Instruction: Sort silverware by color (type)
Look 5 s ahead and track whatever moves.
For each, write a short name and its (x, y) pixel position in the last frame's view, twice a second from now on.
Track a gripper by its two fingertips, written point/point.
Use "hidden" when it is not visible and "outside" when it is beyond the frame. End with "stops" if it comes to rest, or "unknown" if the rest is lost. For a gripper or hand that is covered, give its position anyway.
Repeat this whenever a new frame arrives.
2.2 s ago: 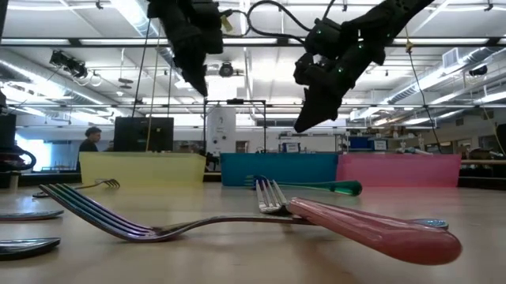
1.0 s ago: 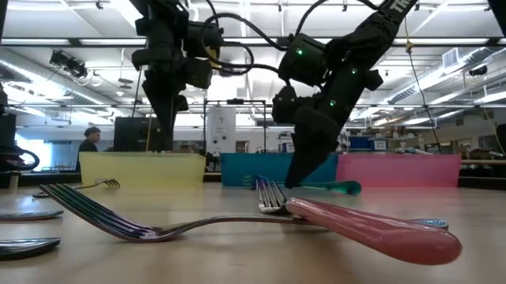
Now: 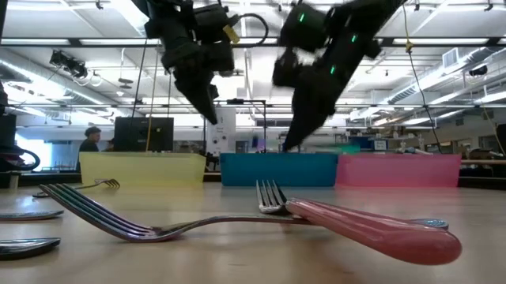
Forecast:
iridescent green and purple fork: (305, 146) (304, 88) (301, 98) (299, 106) (296, 104) (286, 105) (252, 108) (217, 111) (176, 125) hidden hidden
robot's left gripper: (217, 122)/(215, 120) (234, 114)/(232, 112) (247, 109)/(244, 105) (264, 102)/(260, 98) (262, 103)/(261, 101) (260, 104)/(260, 103) (244, 117)/(244, 117) (203, 104)/(203, 104) (150, 106)/(150, 106) (148, 144)/(148, 144) (138, 157)/(138, 157)
robot's right gripper: (287, 147)/(287, 147) (299, 92)/(299, 93) (301, 109)/(301, 109) (290, 107)/(290, 107) (290, 107)/(290, 107) (288, 106)/(288, 108) (289, 102)/(291, 105) (297, 91)/(298, 95) (301, 97)/(302, 100) stops

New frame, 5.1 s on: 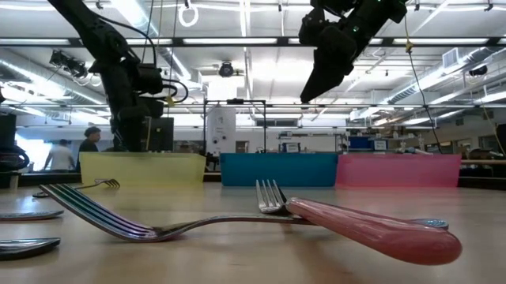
yellow plastic bin: (142, 170) (142, 170) (142, 170) (145, 169) (149, 169) (149, 169) (149, 169) (151, 169) (157, 169) (161, 170) (161, 170)
shiny metal fork: (77, 188) (77, 188) (77, 188) (74, 188) (63, 190) (55, 191) stops
robot's left gripper: (138, 159)/(138, 159) (135, 159)/(136, 159) (138, 158)/(141, 158) (167, 153)/(168, 151) (175, 149)/(173, 148) (186, 129)/(184, 130) (144, 142)/(138, 141) (152, 157)/(149, 158) (154, 169)/(153, 170) (150, 170)/(150, 171) (154, 154)/(152, 154)
robot's right gripper: (303, 98)/(304, 102) (303, 98)/(304, 102) (303, 94)/(306, 101) (311, 75)/(314, 88) (391, 90)/(394, 102) (400, 71)/(404, 86) (410, 62)/(412, 78) (408, 60)/(409, 77) (408, 60)/(409, 77) (413, 60)/(414, 77) outside

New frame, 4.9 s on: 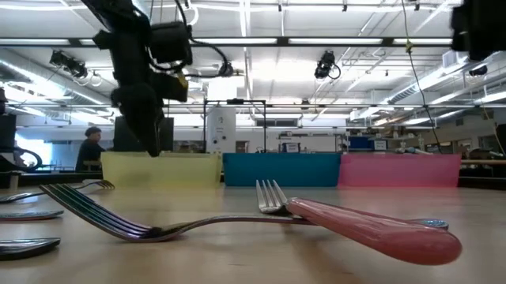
pink-handled fork: hidden hidden hidden hidden hidden hidden hidden hidden (431, 114) hidden (409, 186)
robot's left gripper: (156, 156)/(154, 155) (185, 120)/(179, 116) (175, 111)/(168, 103) (176, 110)/(169, 102) (175, 111)/(169, 103) (175, 111)/(169, 103) (175, 111)/(168, 103) (176, 111)/(169, 102) (188, 115)/(182, 110) (208, 124)/(205, 123) (209, 131)/(208, 131)
robot's right gripper: (487, 33)/(479, 62) outside outside outside outside outside outside outside (404, 111)/(406, 111) (382, 105)/(382, 105) (382, 115)/(383, 115)

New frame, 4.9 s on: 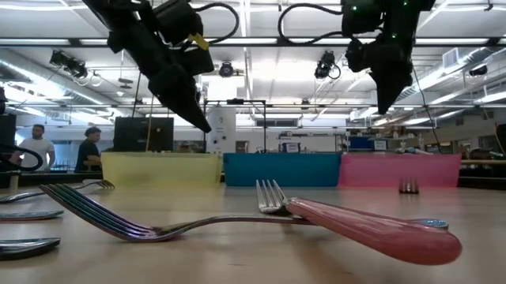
pink-handled fork: (409, 186) (409, 186) (409, 186) (409, 186) (409, 186) (412, 186) (418, 187) (425, 187) (428, 181) (412, 155) (379, 129)
robot's right gripper: (382, 114)/(382, 114) (390, 128)/(392, 129) (395, 151)/(406, 153) (390, 168)/(408, 171) (395, 168)/(414, 172) (400, 182)/(420, 186) (397, 188)/(417, 193) (418, 194)/(429, 194) (424, 192)/(429, 192) (409, 158)/(413, 158) (374, 126)/(377, 126)

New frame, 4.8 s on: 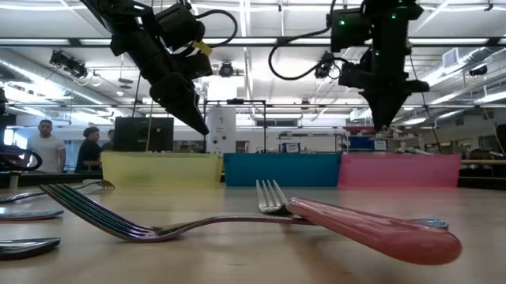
pink-handled fork: (385, 129) (371, 129) (361, 148) hidden hidden hidden hidden hidden hidden hidden hidden
robot's left gripper: (207, 133)/(206, 133) (207, 133)/(206, 133) (207, 133)/(206, 133) (211, 130)/(211, 130) (210, 131)/(209, 131) (211, 130)/(211, 130) (193, 126)/(191, 125) (118, 109)/(110, 99) outside outside outside
robot's right gripper: (380, 130)/(383, 130) (371, 129)/(373, 128) (362, 148)/(364, 147) (368, 173)/(369, 171) (369, 176)/(370, 174) (365, 160)/(366, 156) (347, 139)/(349, 135) (354, 135)/(356, 134) (347, 132)/(349, 131) (345, 129)/(345, 128) (345, 127)/(345, 127)

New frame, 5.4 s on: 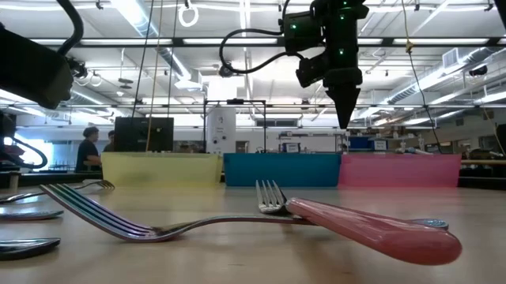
shiny metal fork: (25, 216) (28, 211) (43, 180) (119, 144) (151, 145) (161, 141) (171, 136) (176, 155) hidden hidden hidden
robot's left gripper: outside outside (2, 176)/(2, 176) (118, 145)/(118, 145) (152, 147)/(152, 147) (158, 145)/(158, 145) (171, 137)/(171, 137) (173, 154)/(173, 154) (171, 164)/(171, 163) (177, 163)/(177, 163) (174, 147)/(172, 146)
robot's right gripper: (345, 127)/(344, 127) (345, 127)/(344, 127) (344, 128)/(344, 127) (344, 123)/(345, 122) (346, 97)/(347, 97) (349, 93)/(351, 92) (356, 105)/(357, 103) (355, 109)/(357, 107) (353, 109)/(355, 107) (346, 107)/(347, 109) (347, 97)/(347, 104)

